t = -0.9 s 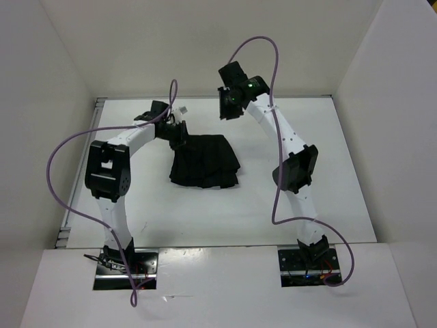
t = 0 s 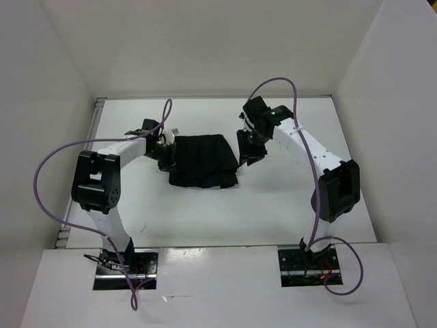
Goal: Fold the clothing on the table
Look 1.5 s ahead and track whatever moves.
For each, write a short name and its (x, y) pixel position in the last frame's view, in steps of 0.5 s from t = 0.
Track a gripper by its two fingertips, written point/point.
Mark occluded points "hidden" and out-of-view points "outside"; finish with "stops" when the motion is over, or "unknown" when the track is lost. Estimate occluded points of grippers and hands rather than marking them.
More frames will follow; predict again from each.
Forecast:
robot's left gripper: (184, 173)/(184, 173) (174, 181)/(174, 181) (172, 165)/(177, 164) (159, 163)/(166, 162)
robot's right gripper: (241, 164)/(247, 164) (252, 162)/(259, 162) (263, 161)/(275, 162) (267, 164)/(282, 166)

